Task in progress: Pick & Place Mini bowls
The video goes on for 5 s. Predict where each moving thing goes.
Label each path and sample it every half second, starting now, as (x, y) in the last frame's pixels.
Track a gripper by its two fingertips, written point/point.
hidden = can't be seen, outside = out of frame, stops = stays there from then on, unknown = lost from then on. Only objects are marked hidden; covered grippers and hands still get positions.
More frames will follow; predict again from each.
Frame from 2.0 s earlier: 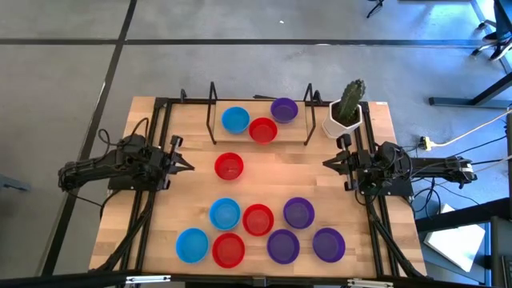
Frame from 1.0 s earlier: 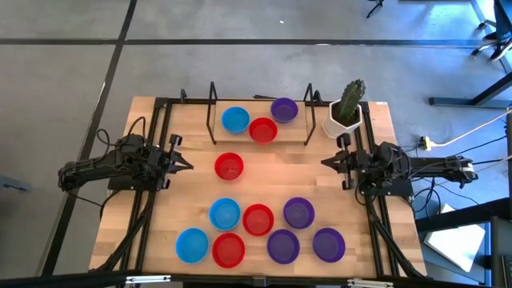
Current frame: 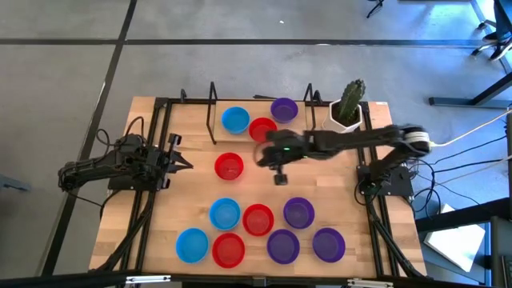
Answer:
red mini bowl: (229, 166) (229, 166) (229, 166) (231, 166) (231, 161) (243, 156) (269, 151) (294, 159) (303, 155) (307, 151) (307, 152)
robot's right gripper: (257, 163)/(256, 161) (240, 181)/(235, 173) (237, 180)/(232, 171) (238, 179)/(234, 171) (235, 174)/(235, 174) (230, 171)/(230, 171) (276, 164)/(276, 163) (293, 174)/(293, 174) (301, 169)/(301, 168) (305, 166)/(305, 166) (305, 166)/(305, 166)

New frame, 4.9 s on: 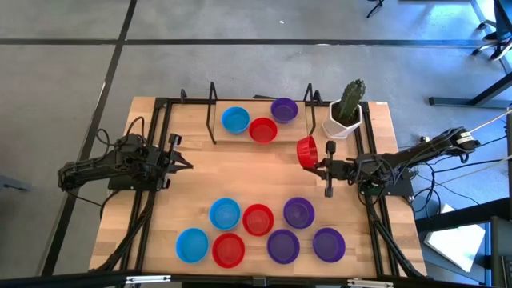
red mini bowl: (307, 152) (307, 152) (296, 144) (282, 137) (268, 131) (262, 129) stops
robot's right gripper: (305, 166)/(305, 166) (305, 166)/(305, 166) (295, 160)/(295, 159) (265, 137)/(265, 137) (258, 132)/(258, 132) (260, 133)/(260, 133) (260, 136)/(260, 136) (259, 137)/(259, 134) (259, 137)/(259, 133) (258, 137)/(259, 129) (254, 131)/(256, 122)

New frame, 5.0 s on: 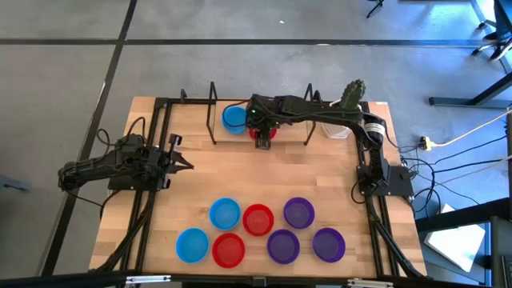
robot's right gripper: (254, 131)/(256, 122) (241, 138)/(241, 138) (281, 167)/(281, 167) (311, 179)/(311, 179) (320, 170)/(320, 170) (323, 170)/(323, 170) (321, 175)/(321, 174) (320, 175)/(320, 175) (300, 183)/(300, 183) (292, 213)/(292, 212) (303, 234)/(300, 226)

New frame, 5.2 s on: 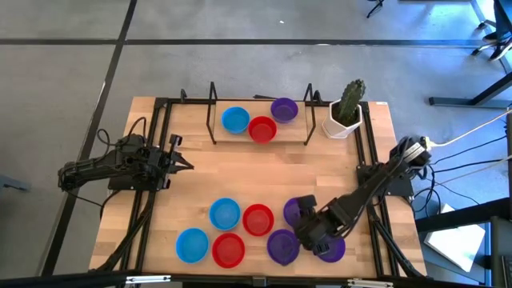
purple mini bowl: (298, 213) (298, 212) (298, 208) (299, 198) (301, 184) (311, 165) (317, 159) (312, 154) (301, 130) (294, 120) (288, 112)
robot's right gripper: (302, 236)/(299, 225) (299, 234)/(296, 222) (299, 230)/(296, 220) (298, 216)/(298, 216) (300, 203)/(300, 203) (317, 181)/(317, 181) (319, 176)/(319, 176) (316, 174)/(316, 173) (304, 147)/(304, 147) (282, 113)/(282, 113) (285, 108)/(285, 107)

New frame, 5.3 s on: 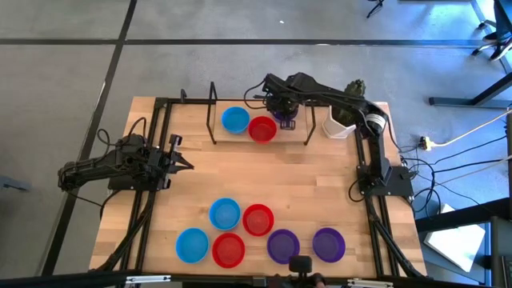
robot's right gripper: (285, 110)/(285, 110) (282, 113)/(282, 113) (282, 113)/(282, 113) (282, 114)/(282, 114) (282, 114)/(282, 114) (281, 117)/(281, 117) (280, 118)/(280, 116) (281, 114)/(282, 109) (249, 134)/(249, 130) (303, 138)/(303, 138) (335, 156)/(335, 156)

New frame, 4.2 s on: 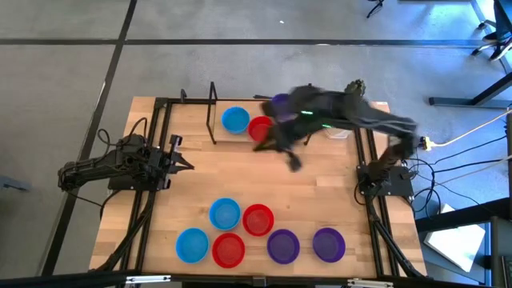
robot's left gripper: (194, 168)/(194, 168) (194, 168)/(194, 168) (194, 168)/(194, 168) (197, 152)/(197, 153) (196, 159)/(196, 159) (196, 158)/(196, 159) (196, 158)/(196, 158) (196, 158)/(196, 158) (206, 161)/(206, 161) (229, 180)/(228, 183) (227, 188)/(224, 200)
robot's right gripper: (260, 143)/(260, 142) (316, 144)/(316, 144) (335, 163)/(335, 163) (328, 170)/(328, 170) (324, 167)/(324, 167) (321, 163)/(321, 163) stops

